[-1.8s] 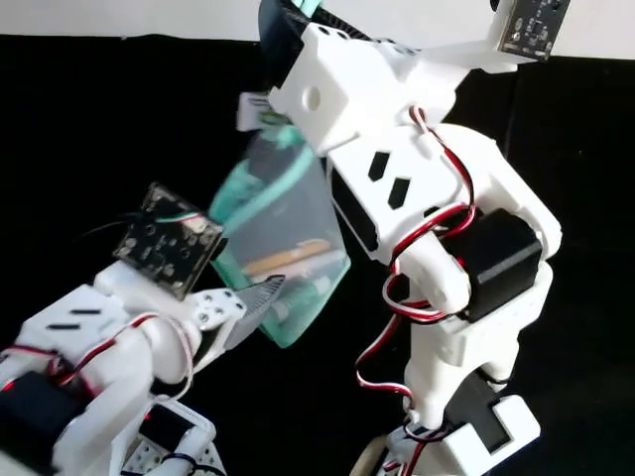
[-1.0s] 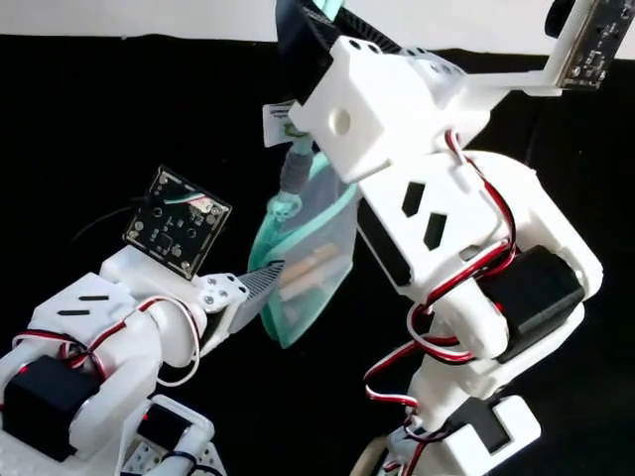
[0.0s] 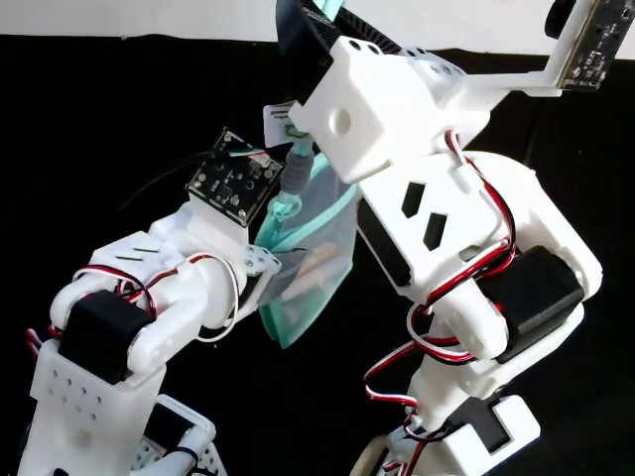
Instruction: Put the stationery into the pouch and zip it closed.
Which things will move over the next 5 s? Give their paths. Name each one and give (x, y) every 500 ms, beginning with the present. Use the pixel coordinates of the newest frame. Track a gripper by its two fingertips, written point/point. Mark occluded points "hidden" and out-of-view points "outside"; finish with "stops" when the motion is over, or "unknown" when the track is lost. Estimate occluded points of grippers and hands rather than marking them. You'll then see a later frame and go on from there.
translucent pouch with mint trim: (308, 236) (298, 239) (290, 242) (290, 245) (291, 244) (293, 243) (291, 244) (280, 238) (246, 216) (223, 202) (208, 190)
orange pencil: (307, 265) (296, 263) (286, 261) (282, 263) (286, 263) (290, 262) (289, 262) (282, 257) (248, 231) (224, 215) (213, 205)
white pen: (314, 279) (303, 277) (294, 276) (290, 278) (294, 277) (298, 276) (297, 276) (290, 271) (256, 246) (231, 230) (220, 220)
green and white glue stick: (307, 303) (293, 302) (281, 302) (278, 304) (280, 301) (283, 299) (281, 299) (275, 296) (242, 271) (215, 253) (202, 246)
left gripper: (279, 226)/(308, 250) (272, 229)/(288, 243) (267, 231)/(274, 238) (271, 233)/(278, 239) (268, 233)/(275, 239) (265, 233)/(272, 239) (261, 235)/(268, 241) (245, 228)/(252, 233) (204, 206)/(211, 210) (178, 192)/(185, 196) (163, 175)/(170, 178)
right gripper: (289, 0)/(306, 0) outside outside outside (527, 24)/(535, 24) (525, 26)/(533, 26) (507, 81)/(515, 81) (464, 153)/(472, 154) (431, 180)/(439, 181) (412, 192)/(420, 192) (387, 180)/(395, 179)

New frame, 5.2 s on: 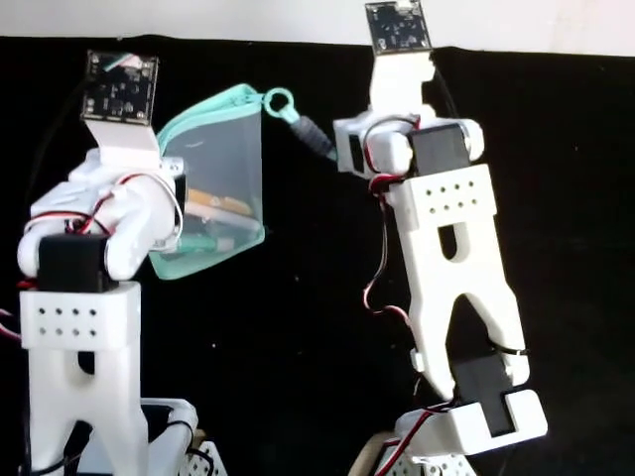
translucent pouch with mint trim: (201, 184) (212, 186) (222, 188) (251, 209) (260, 234) (266, 245) stops
orange pencil: (209, 199) (205, 204) (201, 208) (225, 211) (251, 222) (260, 231) stops
white pen: (216, 215) (210, 218) (203, 222) (223, 223) (246, 233) (256, 243) stops
green and white glue stick: (197, 243) (189, 243) (180, 243) (187, 236) (198, 234) (203, 237) stops
left gripper: (156, 167)/(164, 169) (187, 179)/(194, 182) (218, 191)/(225, 195) (277, 227)/(284, 231) (298, 275)/(306, 279) (296, 284)/(311, 289) (264, 268)/(292, 276) (249, 240)/(278, 250) (223, 189)/(259, 195) (121, 183)/(164, 185) (18, 226)/(53, 217)
right gripper: (376, 169)/(384, 168) (389, 159)/(412, 157) (402, 149)/(441, 147) (404, 150)/(449, 148) (406, 157)/(446, 155) (409, 182)/(437, 181) (411, 199)/(432, 198) (412, 199)/(430, 198) (414, 177)/(430, 175) (410, 162)/(425, 158) (412, 226)/(425, 220)

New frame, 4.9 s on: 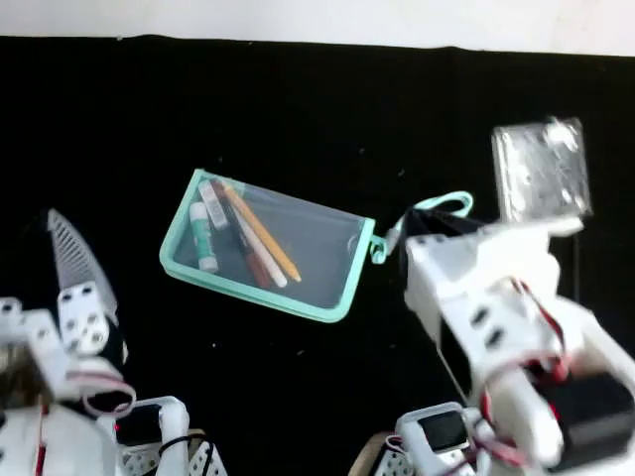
left gripper: (10, 219)/(52, 209) (49, 251)/(61, 249) (79, 249)/(90, 247) (109, 248)/(119, 245) (129, 256)/(139, 253) (135, 278)/(144, 277) (141, 300)/(149, 300) stops
right gripper: (404, 214)/(417, 208) (446, 272)/(457, 268) (434, 271)/(444, 268) (421, 270)/(431, 268) (415, 278)/(423, 276) (416, 298)/(425, 297) (418, 317)/(427, 317) stops

